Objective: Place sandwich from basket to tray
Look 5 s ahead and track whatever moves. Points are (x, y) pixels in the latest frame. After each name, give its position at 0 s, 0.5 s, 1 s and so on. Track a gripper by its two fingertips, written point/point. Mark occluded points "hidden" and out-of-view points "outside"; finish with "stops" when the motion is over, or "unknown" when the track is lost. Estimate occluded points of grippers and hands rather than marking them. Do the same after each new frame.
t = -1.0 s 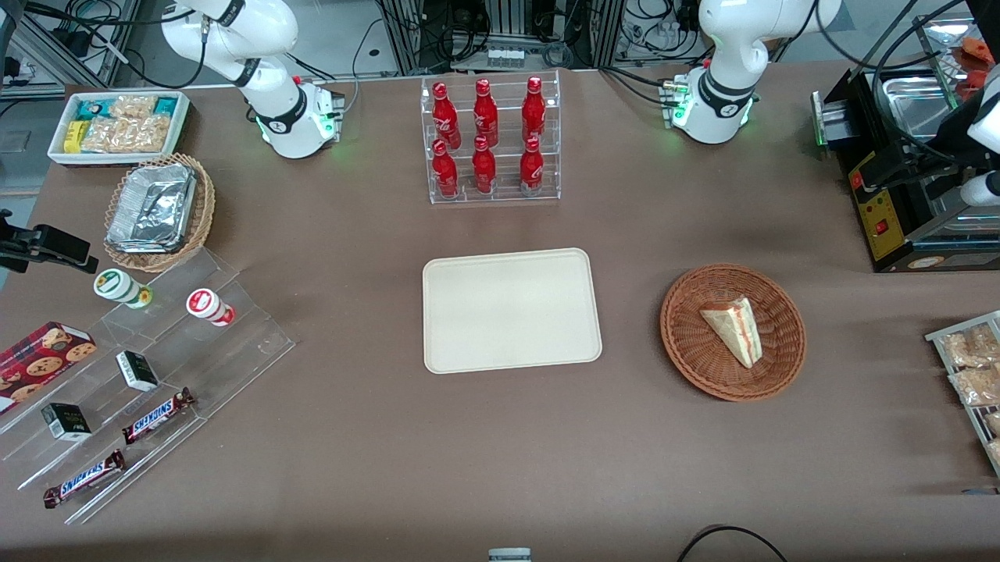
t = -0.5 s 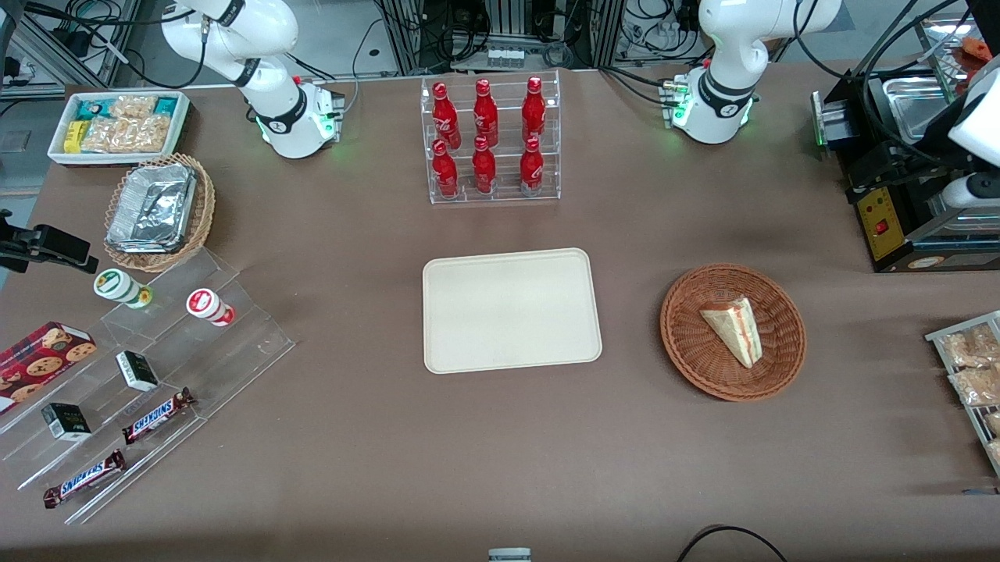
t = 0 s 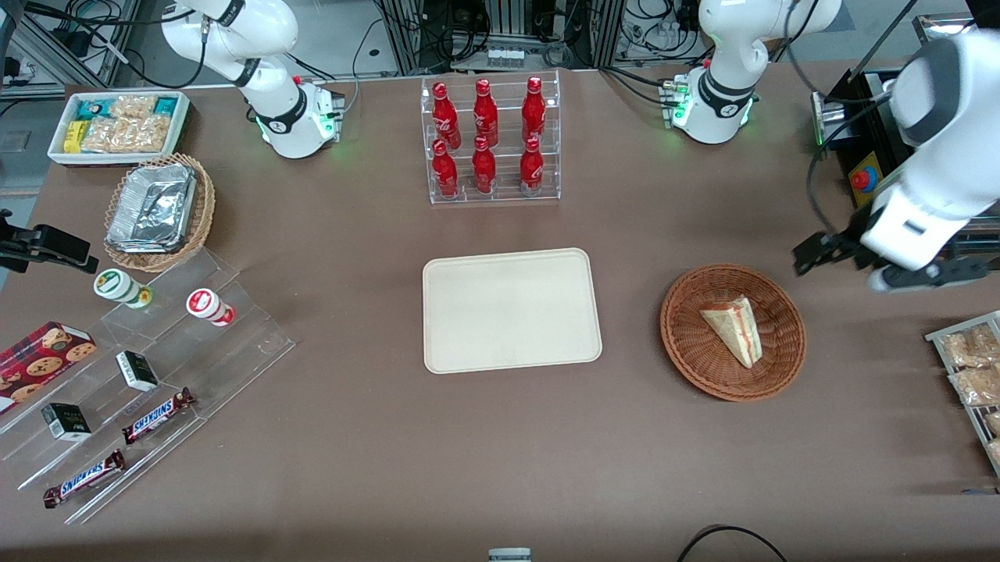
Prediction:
triangular sandwich: (734, 329) (734, 329) (737, 329) (745, 328) (751, 323) (699, 316) (574, 326) (511, 326) stops
gripper: (797, 274)/(851, 266) (742, 310)/(780, 290) (721, 326)/(755, 306) (724, 327)/(746, 315) (759, 312)/(772, 305) (695, 291)/(704, 287) (556, 297)/(565, 296) (504, 305)/(512, 305) (506, 307)/(515, 307) (494, 305)/(533, 303) (568, 278)/(622, 262)

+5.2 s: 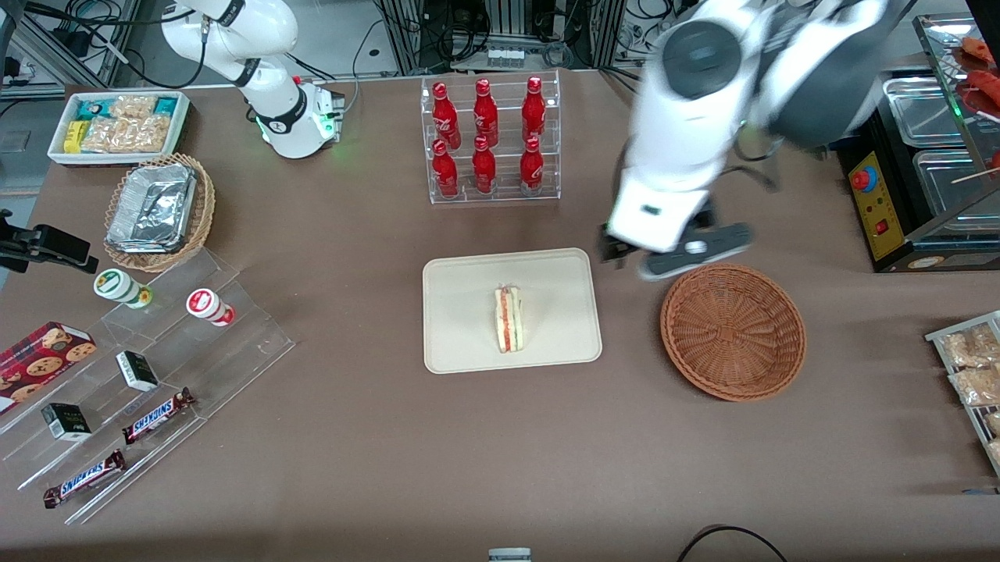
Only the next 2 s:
gripper: (620, 264)/(677, 243) (761, 224)/(826, 211) (816, 192)/(883, 187) (842, 184)/(908, 181) (852, 205)/(919, 202)

